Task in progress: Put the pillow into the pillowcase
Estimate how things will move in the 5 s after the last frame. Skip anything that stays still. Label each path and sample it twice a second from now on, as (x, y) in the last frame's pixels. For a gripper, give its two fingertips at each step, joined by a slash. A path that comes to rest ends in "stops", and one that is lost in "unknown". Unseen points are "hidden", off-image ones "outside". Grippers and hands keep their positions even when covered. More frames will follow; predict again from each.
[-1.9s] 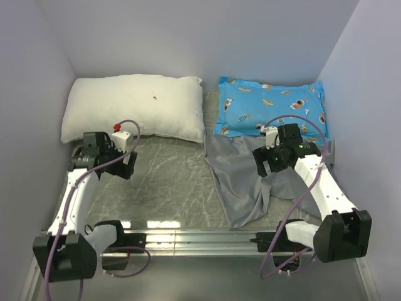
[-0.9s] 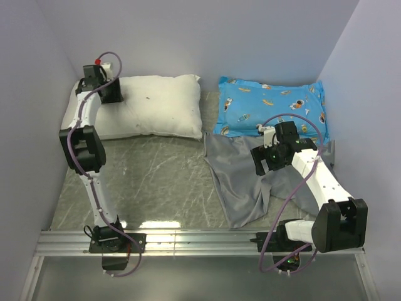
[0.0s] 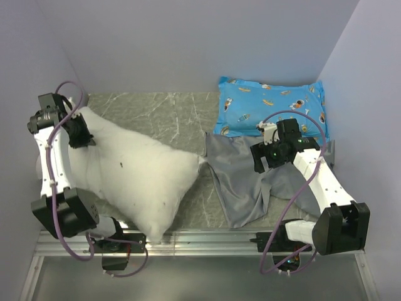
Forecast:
white pillow: (123, 171) (112, 167) (117, 173) (117, 174) (115, 175) (115, 175) (116, 177) (117, 178) (124, 181) (144, 183) (155, 176)
robot's left gripper: (93, 143)/(93, 143) (87, 153)/(87, 153) (85, 152)/(108, 149) (160, 141)/(164, 165) (167, 173)/(167, 173) (166, 173)/(166, 174) (165, 174)/(165, 174) (165, 175)/(165, 175) (172, 178)/(172, 178) (188, 194)/(187, 194) (210, 158)/(210, 158)
robot's right gripper: (255, 170)/(273, 163) (253, 168)/(270, 160) (253, 169)/(270, 162) (251, 173)/(268, 166) (242, 170)/(257, 165) (214, 177)/(223, 170) (223, 167)/(223, 167) (227, 165)/(227, 165) (235, 153)/(235, 153) (233, 154)/(233, 154) (234, 165)/(234, 165)

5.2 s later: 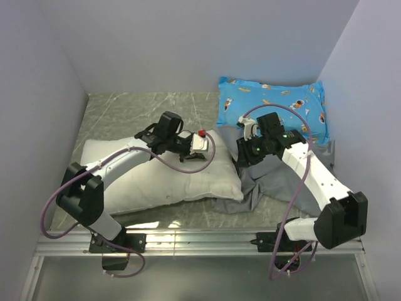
white pillow: (157, 171) (156, 171) (156, 168) (156, 165) (155, 165) (153, 163) (150, 158) (147, 169) (149, 173) (151, 177) (152, 179)
gray pillowcase: (277, 174) (277, 174) (277, 174) (277, 172) (278, 172) (279, 173) (282, 174) (280, 179) (281, 182) (283, 186) (283, 187)
robot's left gripper: (205, 157)/(205, 157) (203, 158)/(203, 158) (204, 152)/(204, 152) (201, 141)/(204, 151) (215, 167)/(213, 191) (218, 165)/(218, 165) (217, 154)/(217, 155) (207, 195)/(207, 195) (205, 192)/(201, 211) (202, 182)/(200, 203) (198, 147)/(200, 169)
robot's right gripper: (237, 165)/(242, 163) (239, 177)/(246, 174) (240, 177)/(240, 177) (242, 178)/(242, 178) (241, 180)/(241, 180) (241, 180)/(241, 180) (236, 174)/(236, 174) (229, 173)/(232, 170) (243, 163)/(252, 160) (237, 156)/(246, 156) (237, 154)/(242, 154)

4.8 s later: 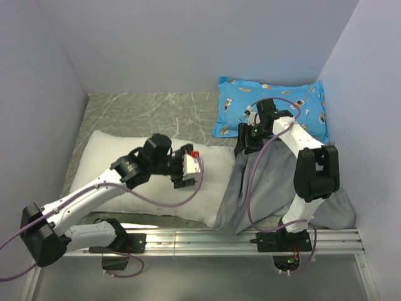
white pillow: (152, 179) (152, 179) (152, 179) (150, 182) (150, 184) (150, 186) (146, 176) (143, 173) stops
gray pillowcase: (283, 187) (283, 187) (283, 188) (282, 190) (279, 191) (275, 192) (267, 178) (263, 175) stops
robot's left gripper: (196, 160)/(197, 181) (210, 148)/(209, 169) (213, 167)/(213, 167) (208, 175)/(208, 175) (210, 183)/(210, 183) (210, 180)/(210, 180) (201, 153)/(201, 153) (180, 149)/(183, 170) (178, 178)/(177, 202) (177, 177)/(179, 201) (178, 175)/(180, 197)
robot's right gripper: (235, 152)/(245, 153) (240, 156)/(240, 156) (241, 155)/(241, 155) (245, 160)/(247, 160) (239, 148)/(239, 148) (210, 154)/(210, 154) (181, 131)/(181, 131) (213, 128)/(223, 127) (219, 192)/(223, 187) (209, 198)/(215, 191) (282, 153)/(294, 153)

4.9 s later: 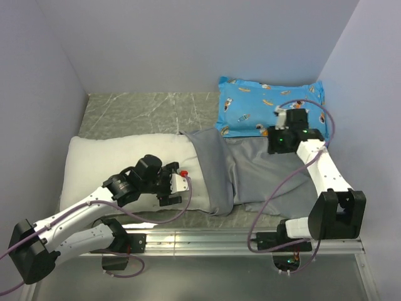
white pillow: (142, 173) (143, 172) (143, 172) (143, 172) (143, 172) (139, 171) (134, 169) (137, 165) stops
gray pillowcase: (262, 176) (261, 174) (259, 172) (258, 171) (258, 171) (248, 167) (229, 147) (228, 138) (228, 135) stops
robot's left gripper: (178, 176)/(180, 198) (179, 173)/(181, 192) (179, 177)/(179, 182) (178, 177)/(179, 181) (178, 178)/(179, 181) (175, 176)/(176, 179) (169, 172)/(170, 174) (176, 157)/(178, 158) stops
robot's right gripper: (267, 151)/(277, 150) (291, 161)/(300, 163) (267, 149)/(267, 149) (245, 103)/(255, 100) (281, 154)/(299, 153) (255, 143)/(255, 143) (252, 75)/(252, 75) (246, 106)/(259, 98) (207, 153)/(216, 148) (200, 158)/(209, 152) (198, 152)/(198, 152)

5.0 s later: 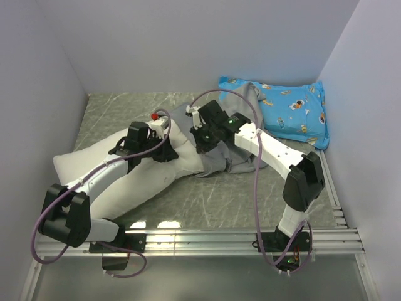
white pillow: (137, 165) (138, 167) (142, 171) (143, 172) (135, 163) (133, 160) (134, 161) (139, 159) (148, 160) (154, 164) (158, 169)
gray pillowcase: (228, 134) (223, 137) (224, 144) (224, 145) (220, 146) (217, 143) (215, 140) (217, 136) (225, 133) (223, 129) (217, 125)
robot's left gripper: (177, 156)/(178, 156) (175, 150)/(176, 150) (158, 146)/(167, 156) (137, 137)/(147, 147) (152, 132)/(152, 132) (130, 129)/(145, 131) (140, 165)/(151, 187) (153, 178)/(153, 178) (168, 158)/(168, 158) (168, 155)/(168, 155) (169, 148)/(169, 148)
robot's right gripper: (198, 152)/(198, 152) (166, 158)/(166, 158) (192, 178)/(192, 178) (193, 185)/(193, 185) (153, 159)/(153, 159) (176, 133)/(179, 133) (198, 145)/(209, 139) (213, 177)/(219, 172) (196, 162)/(208, 152) (200, 151)/(200, 151) (170, 141)/(170, 141)

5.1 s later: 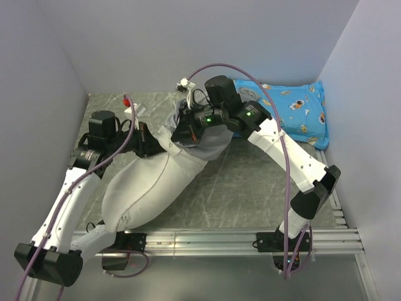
white pillow: (159, 171) (155, 165) (158, 163) (165, 153) (155, 143) (155, 132) (155, 134) (159, 138) (162, 149) (160, 165) (162, 160)
gray pillowcase: (215, 124) (222, 133) (221, 132) (225, 129) (219, 126) (220, 118) (218, 119) (216, 121) (214, 126) (212, 145) (212, 152)
robot's left gripper: (167, 147)/(168, 147) (160, 144)/(160, 144) (168, 141)/(168, 141) (161, 131)/(161, 131) (117, 105)/(128, 104) (151, 145)/(162, 165) (151, 134)/(163, 153) (157, 139)/(157, 139) (166, 135)/(166, 135) (165, 162)/(165, 162) (155, 169)/(155, 169)
robot's right gripper: (170, 139)/(170, 139) (187, 145)/(188, 145) (170, 139)/(170, 139) (159, 110)/(159, 110) (162, 102)/(176, 100) (205, 152)/(219, 146) (195, 144)/(210, 139) (192, 139)/(192, 139) (157, 134)/(157, 134) (166, 163)/(172, 159) (261, 152)/(279, 147)

